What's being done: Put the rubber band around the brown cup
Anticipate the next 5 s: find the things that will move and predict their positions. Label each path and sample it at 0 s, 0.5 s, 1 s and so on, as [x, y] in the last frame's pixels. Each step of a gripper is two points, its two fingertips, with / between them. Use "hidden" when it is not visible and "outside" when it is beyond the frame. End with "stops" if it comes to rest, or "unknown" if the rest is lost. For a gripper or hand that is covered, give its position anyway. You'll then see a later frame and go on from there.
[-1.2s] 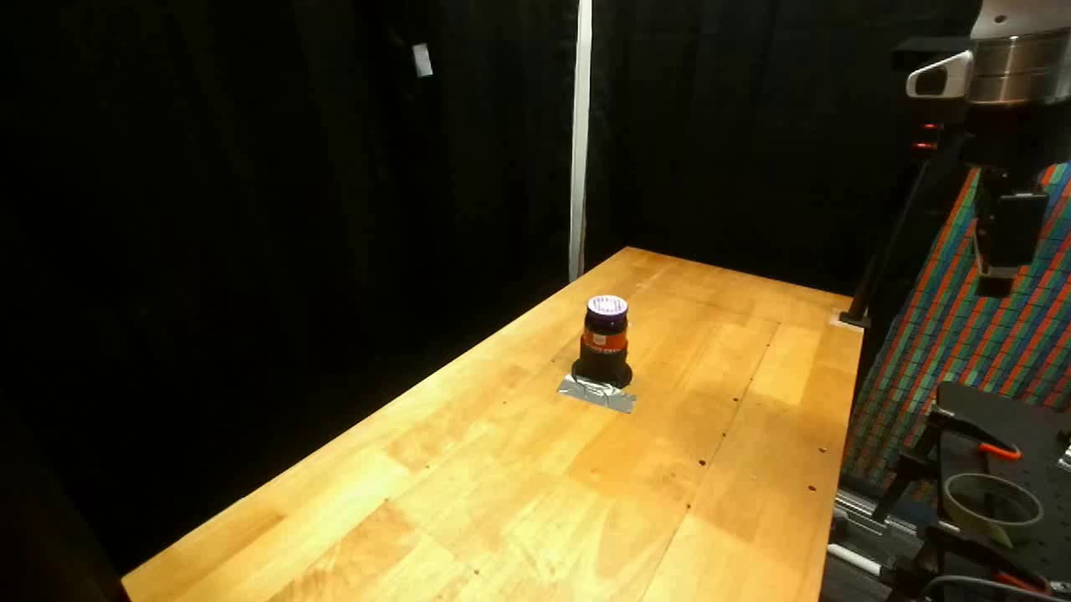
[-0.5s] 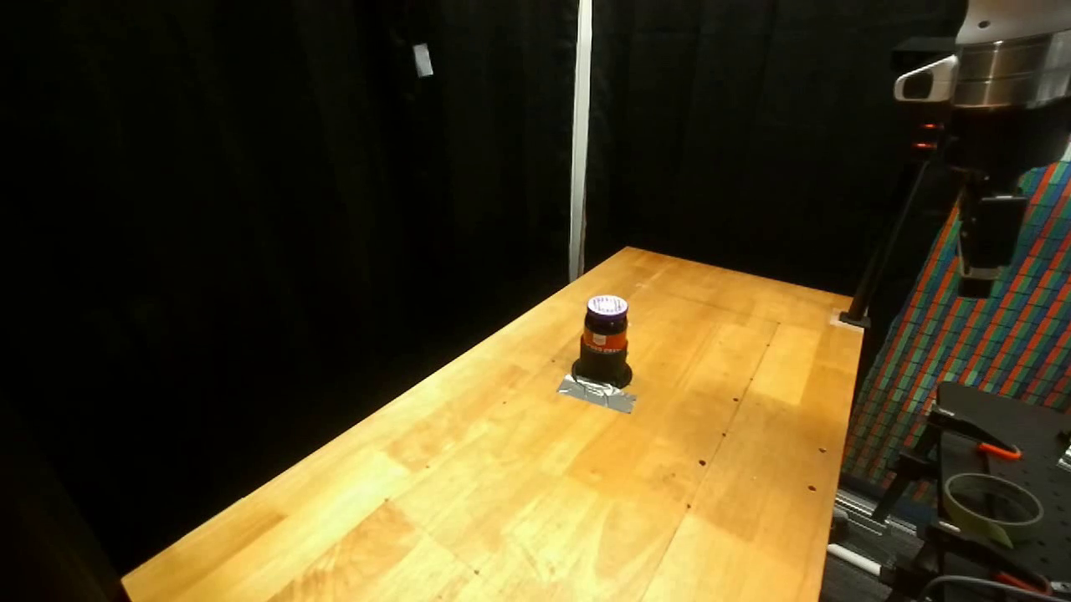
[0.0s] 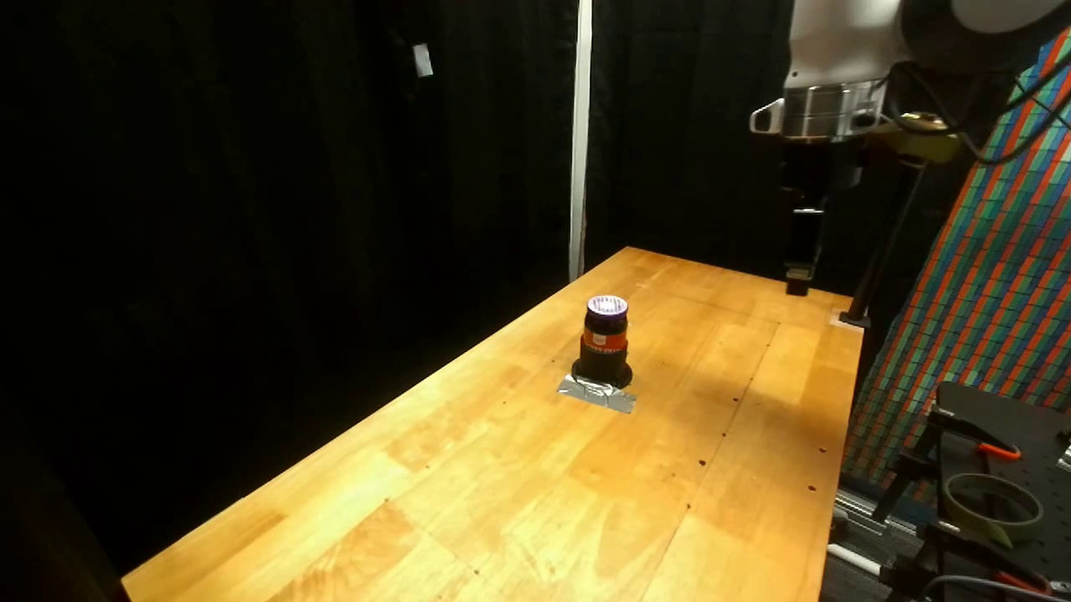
thin rubber band: [798, 264] [680, 278] [614, 291] [597, 299] [597, 307] [603, 314] [619, 322] [622, 324] [620, 322] [625, 319] [636, 319]
gripper: [806, 266]/[798, 292] [685, 279]/[671, 301] [614, 292]/[600, 312] [600, 303]/[586, 323] [607, 314]/[594, 334] [603, 315]/[587, 335] [631, 320]/[619, 344] [655, 319]/[646, 345] [646, 316]/[637, 341] [658, 322]/[655, 331] [677, 320]/[677, 321]

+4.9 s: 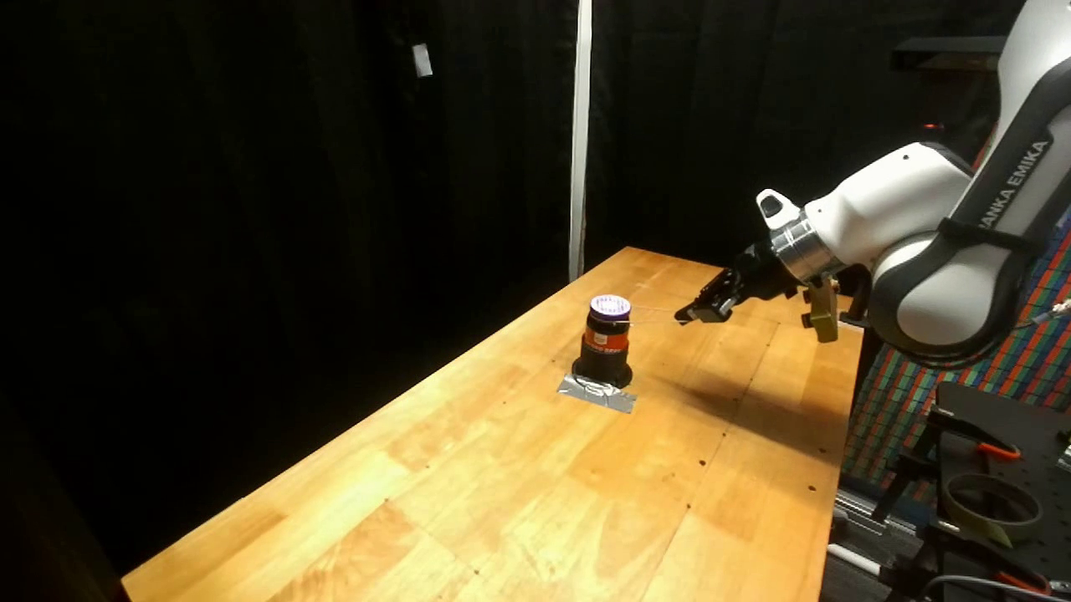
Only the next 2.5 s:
thin rubber band: [636, 318] [636, 326] [611, 323] stops
gripper: [677, 320]/[677, 321] [679, 329]/[679, 330] [639, 301]/[638, 301] [661, 312]/[652, 327] [723, 293]/[707, 326] [760, 304]/[747, 341]

